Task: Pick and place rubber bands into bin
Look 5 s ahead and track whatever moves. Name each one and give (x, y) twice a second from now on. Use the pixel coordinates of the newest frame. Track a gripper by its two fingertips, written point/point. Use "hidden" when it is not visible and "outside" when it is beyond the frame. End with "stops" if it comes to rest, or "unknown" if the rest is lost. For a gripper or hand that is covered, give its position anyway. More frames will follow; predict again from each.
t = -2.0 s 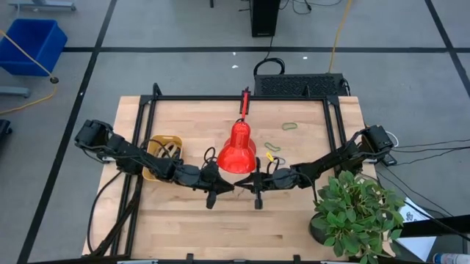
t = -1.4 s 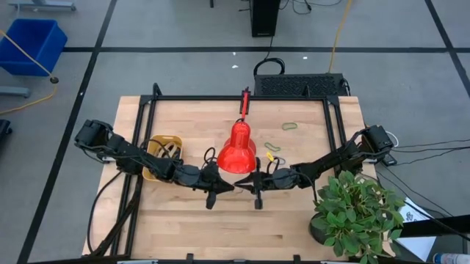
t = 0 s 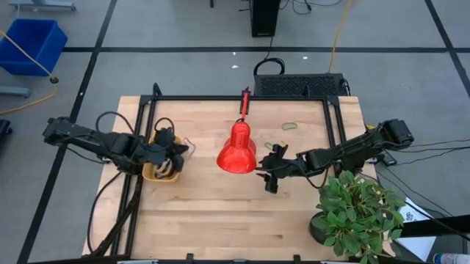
purple rubber band: (189, 147) (176, 150) hidden hidden hidden hidden hidden hidden hidden hidden hidden
robot's left gripper: (189, 147)/(189, 147) (169, 144)/(169, 144) (161, 153)/(161, 154) (150, 156)/(151, 156) (149, 160)/(149, 160) (149, 159)/(151, 160) (151, 157)/(159, 160) (160, 157)/(169, 160) stops
robot's right gripper: (256, 173)/(259, 163) (256, 172)/(258, 162) (257, 169)/(259, 159) (258, 169)/(260, 160) (258, 169)/(260, 160) (258, 169)/(260, 160) (262, 170)/(264, 160) (272, 160)/(276, 152) (279, 161)/(283, 155) (284, 161)/(284, 159) (279, 161)/(279, 161)

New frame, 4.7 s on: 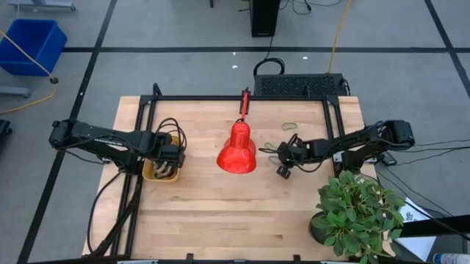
blue rubber band: (278, 160) (270, 166) (256, 174) (245, 181) (240, 184) (240, 183) (239, 183) (235, 182) (222, 178) hidden hidden
robot's left gripper: (163, 156)/(171, 159) (168, 156)/(176, 159) (204, 166)/(207, 171) (223, 183)/(224, 190) (236, 189)/(237, 196) (239, 186)/(239, 192) (239, 188)/(239, 189) (239, 189)/(239, 189) (230, 185)/(230, 185) (199, 162)/(199, 162) (174, 155)/(175, 155)
robot's right gripper: (284, 158)/(284, 158) (273, 163)/(273, 163) (256, 170)/(256, 170) (245, 174)/(245, 174) (243, 178)/(243, 178) (243, 178)/(243, 178) (243, 178)/(243, 178) (243, 180)/(243, 176) (245, 183)/(246, 173) (249, 174)/(252, 165) (251, 172)/(253, 163)

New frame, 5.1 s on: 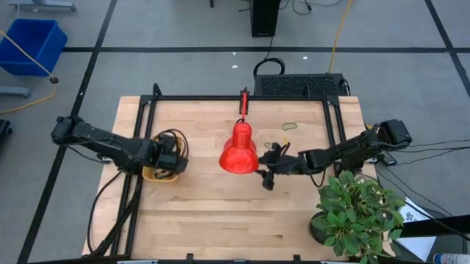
robot's left gripper: (174, 155)/(174, 155) (168, 154)/(170, 155) (166, 157)/(168, 158) (164, 158)/(169, 160) (162, 156)/(172, 159) (162, 156)/(172, 159) (162, 156)/(172, 159) (162, 156)/(172, 159) (166, 155)/(175, 158) (175, 152)/(183, 156) (203, 161)/(206, 170)
robot's right gripper: (252, 169)/(255, 160) (260, 158)/(264, 151) (264, 157)/(268, 149) (269, 151)/(272, 143) (270, 149)/(273, 143) (274, 153)/(277, 147) (274, 151)/(277, 145) (276, 148)/(276, 147) (275, 148)/(275, 148) (269, 151)/(269, 151) (256, 163)/(256, 163)

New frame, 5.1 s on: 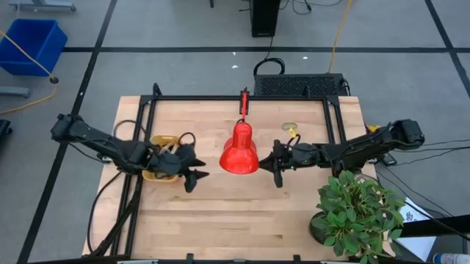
green rubber band: hidden (249, 173) (249, 178) (249, 178) (249, 178) (249, 178) (250, 179) (249, 181) (249, 182) (249, 183) (241, 180)
robot's left gripper: (206, 164)/(209, 173) (222, 176)/(224, 186) (238, 178)/(238, 189) (240, 172)/(241, 184) (240, 171)/(241, 183) (239, 172)/(241, 184) (248, 175)/(249, 187) (253, 175)/(254, 187) (253, 180)/(253, 183) (253, 182)/(253, 183) (248, 182)/(248, 182)
robot's right gripper: (255, 164)/(255, 164) (250, 177)/(250, 177) (249, 183)/(249, 183) (249, 183)/(249, 183) (249, 183)/(249, 183) (249, 183)/(249, 183) (248, 183)/(248, 183) (249, 186)/(249, 186) (249, 186)/(249, 186) (249, 187)/(249, 185) (252, 186)/(251, 177)

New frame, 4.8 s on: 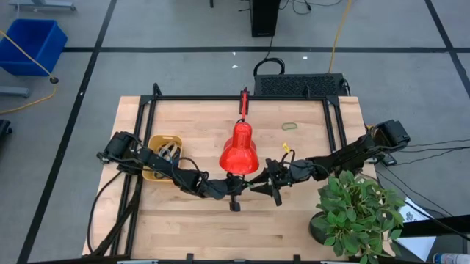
green rubber band: (249, 183) (228, 175) hidden hidden hidden hidden hidden (166, 167) stops
robot's left gripper: (252, 183)/(252, 183) (231, 173)/(231, 173) (192, 159)/(192, 159) (165, 160)/(165, 160) (161, 160)/(163, 160) (161, 160)/(163, 161) (158, 159)/(165, 162) (163, 155)/(172, 159) (178, 153)/(186, 158) stops
robot's right gripper: (250, 188)/(249, 182) (255, 181)/(254, 171) (255, 175)/(255, 165) (255, 168)/(256, 159) (255, 168)/(256, 159) (256, 169)/(257, 159) (256, 167)/(257, 157) (262, 149)/(266, 142) (280, 130)/(287, 126) (278, 130)/(284, 125) (278, 130)/(282, 127)

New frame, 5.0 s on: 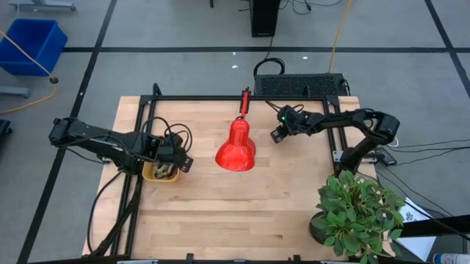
green rubber band: hidden hidden hidden (264, 157) (250, 178) (247, 188) (247, 189) (247, 189) (246, 191) (244, 191) (233, 182)
robot's left gripper: (180, 154)/(187, 158) (180, 154)/(187, 158) (181, 154)/(188, 159) (189, 156)/(195, 161) (192, 162)/(198, 168) (227, 187)/(228, 197) (244, 189)/(245, 199) (245, 183)/(247, 192) (246, 187)/(246, 188) (246, 187)/(246, 187) (244, 184)/(244, 185)
robot's right gripper: (278, 130)/(282, 127) (281, 128)/(281, 128) (274, 132)/(274, 132) (262, 159)/(262, 159) (248, 183)/(248, 183) (245, 192)/(245, 192) (245, 193)/(245, 193) (246, 195)/(246, 195) (246, 195)/(246, 195) (246, 196)/(246, 193) (251, 198)/(249, 187)

